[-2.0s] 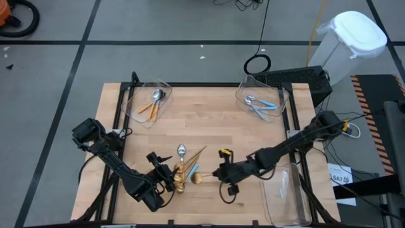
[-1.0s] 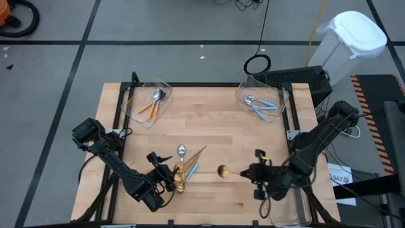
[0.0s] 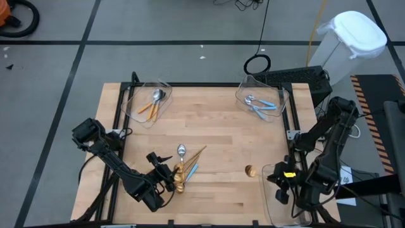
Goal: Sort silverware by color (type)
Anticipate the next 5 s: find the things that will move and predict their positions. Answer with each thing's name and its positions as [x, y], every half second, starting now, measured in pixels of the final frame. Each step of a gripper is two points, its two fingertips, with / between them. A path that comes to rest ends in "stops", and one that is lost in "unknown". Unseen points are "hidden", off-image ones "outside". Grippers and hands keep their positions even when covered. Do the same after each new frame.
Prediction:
gold spoon: [265, 177] [276, 178] [285, 181] [284, 182] [283, 184] [281, 187] [279, 190] stops
robot's left gripper: [173, 156]/[179, 167] [173, 155]/[180, 165] [178, 153]/[184, 163] [183, 154]/[189, 164] [183, 154]/[189, 164] [184, 154]/[189, 165] [185, 156]/[191, 166] [188, 149]/[193, 159] [185, 148]/[190, 158] [187, 149]/[190, 157] [186, 152]/[189, 159]
robot's right gripper: [268, 178]/[268, 178] [279, 180]/[279, 179] [288, 182]/[289, 182] [287, 181]/[287, 180] [285, 182]/[287, 180] [275, 187]/[279, 183] [255, 197]/[256, 190] [243, 203]/[243, 197] [239, 203]/[240, 197] stops

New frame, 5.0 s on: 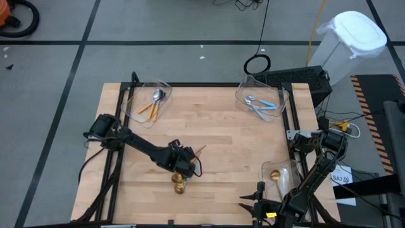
gold spoon: [189, 160] [190, 161] [191, 161] [194, 163] [199, 167] [204, 171] stops
robot's left gripper: [186, 152]/[189, 159] [187, 155]/[189, 160] [189, 157]/[190, 158] [199, 157]/[199, 157] [200, 165]/[200, 166] [204, 170]/[204, 170] stops
robot's right gripper: [239, 204]/[240, 197] [239, 204]/[240, 197] [239, 203]/[239, 197] [232, 194]/[233, 188] [229, 189]/[231, 183] [226, 179]/[228, 172] [222, 179]/[224, 173] stops

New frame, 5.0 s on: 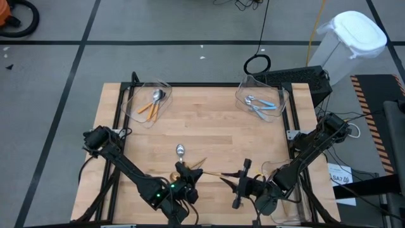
gold spoon: [205, 172] [205, 173] [210, 175] [218, 180] [223, 184] [223, 185] [223, 188] [222, 187] [219, 181] [220, 175] [216, 171]
robot's left gripper: [203, 169]/[203, 170] [203, 169]/[203, 170] [202, 173]/[203, 179] [202, 180]/[205, 189] [213, 186]/[214, 196] [222, 183]/[221, 193] [224, 181]/[223, 191] [223, 188]/[222, 191] [221, 181]/[221, 182] [215, 169]/[215, 169] [215, 165]/[215, 165]
robot's right gripper: [220, 176]/[221, 173] [220, 176]/[220, 175] [225, 177]/[225, 176] [237, 182]/[237, 181] [244, 188]/[244, 188] [245, 189]/[245, 188] [245, 191]/[245, 191] [245, 191]/[245, 190] [245, 191]/[244, 190] [240, 183]/[242, 176] [227, 179]/[228, 172]

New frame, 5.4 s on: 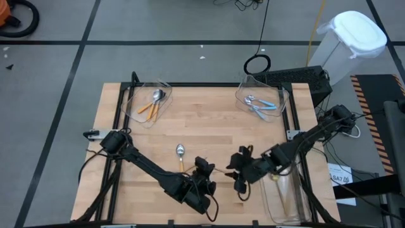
gold spoon: [212, 168] [212, 167] [214, 167] [228, 174] [252, 179] [275, 182] [285, 181] [283, 185] [281, 192] stops
robot's left gripper: [215, 164]/[215, 164] [214, 164]/[214, 164] [215, 162]/[215, 166] [214, 165]/[215, 172] [208, 164]/[210, 171] [207, 164]/[210, 172] [208, 163]/[210, 171] [208, 163]/[210, 171] [209, 165]/[211, 173] [199, 170]/[201, 178] [188, 168]/[190, 175]
robot's right gripper: [225, 174]/[226, 168] [224, 172]/[224, 169] [226, 170]/[226, 169] [239, 177]/[239, 177] [263, 186]/[263, 185] [287, 189]/[287, 188] [296, 188]/[297, 187] [293, 191]/[294, 190] [284, 192]/[290, 188] [252, 208]/[253, 200] [241, 209]/[242, 202]

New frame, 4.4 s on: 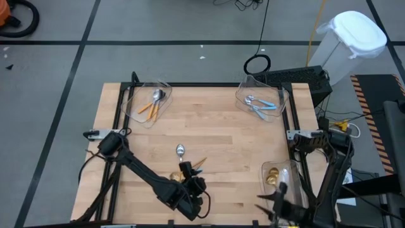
gold spoon: [187, 170] [187, 170] [187, 170] [187, 170] [187, 170] [188, 170] [191, 171] [198, 182] [201, 184] [204, 185] [206, 185]
robot's left gripper: [202, 170]/[205, 178] [189, 169]/[191, 177] [190, 166]/[192, 172] [187, 166]/[189, 173] [187, 165]/[189, 171] [188, 164]/[189, 169] [192, 168]/[192, 168] [203, 180]/[203, 180] [206, 185]/[206, 186] [209, 182]/[209, 182] [211, 183]/[210, 183]
robot's right gripper: [256, 204]/[258, 196] [242, 210]/[243, 203] [242, 212]/[242, 204] [241, 217]/[242, 209] [241, 217]/[241, 209] [241, 217]/[241, 209] [239, 214]/[240, 206] [227, 201]/[229, 194] [218, 198]/[220, 190] [214, 188]/[216, 182] [215, 190]/[217, 183]

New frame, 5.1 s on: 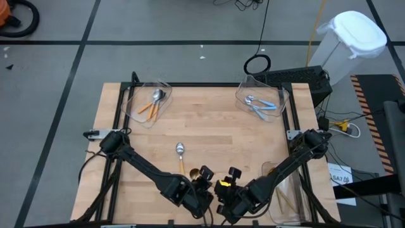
gold spoon: [206, 185] [206, 186] [224, 184] [251, 183] [261, 183] [270, 184] [279, 184] [276, 191] [274, 194] stops
robot's left gripper: [212, 183]/[211, 184] [212, 183]/[211, 184] [212, 179]/[211, 185] [209, 180]/[209, 186] [208, 182]/[208, 188] [208, 182]/[209, 188] [209, 185]/[209, 192] [206, 190]/[207, 197] [197, 192]/[197, 199] [194, 182]/[195, 188] [194, 178]/[195, 185]
robot's right gripper: [215, 190]/[217, 183] [217, 187]/[217, 186] [234, 188]/[234, 187] [259, 191]/[260, 190] [275, 194]/[275, 193] [285, 195]/[285, 194] [286, 191]/[287, 190] [282, 195]/[287, 192] [262, 195]/[265, 190] [247, 219]/[248, 212] [246, 222]/[247, 214]

